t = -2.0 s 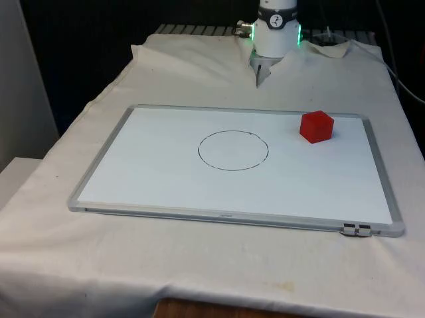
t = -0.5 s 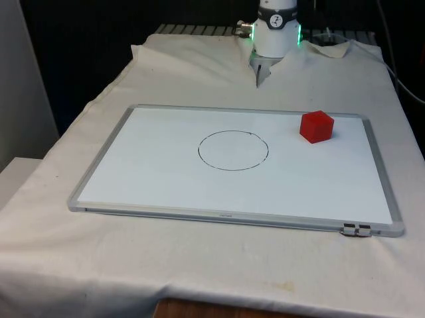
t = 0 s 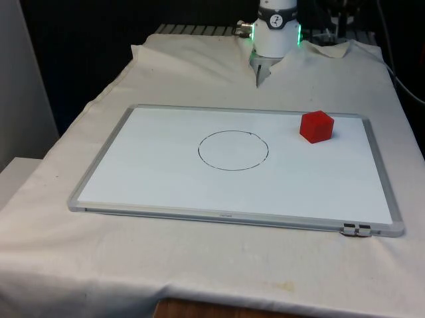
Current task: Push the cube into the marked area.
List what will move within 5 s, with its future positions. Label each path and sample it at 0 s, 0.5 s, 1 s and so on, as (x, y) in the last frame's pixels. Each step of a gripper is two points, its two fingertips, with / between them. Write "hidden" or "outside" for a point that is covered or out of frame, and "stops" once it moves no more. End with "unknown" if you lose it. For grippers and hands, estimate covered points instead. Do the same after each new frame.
red cube: (317, 127) (317, 127) (317, 127) (317, 127) (317, 127) (316, 127) (309, 128) (305, 130) (299, 132) (291, 135) (282, 137)
black robot gripper: (340, 36)/(343, 36) (357, 60)/(361, 60) (370, 83)/(374, 83) (360, 103)/(363, 103) (345, 117)/(349, 117) (330, 120)/(333, 121) (318, 119)/(321, 120) (317, 123)/(320, 125) (312, 126)/(316, 128) (304, 128)/(307, 130) (296, 130)/(298, 132)

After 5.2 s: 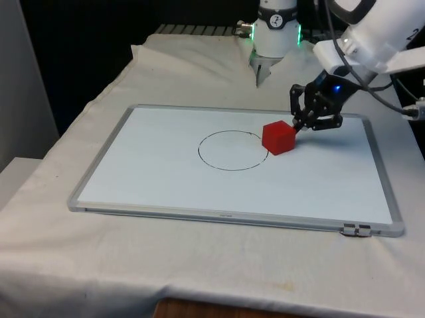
red cube: (279, 138) (272, 140) (267, 142) (265, 143) (265, 143) (265, 143) (257, 142) (251, 141) (250, 141) (248, 138) (247, 138)
black robot gripper: (292, 131)/(295, 133) (285, 132)/(287, 135) (278, 132)/(281, 135) (276, 129)/(279, 131) (285, 124)/(288, 127) (293, 136)/(296, 139) (271, 143)/(274, 146) (253, 147)/(255, 151) (249, 141)/(251, 145) (251, 144)/(253, 147) (256, 140)/(258, 144)

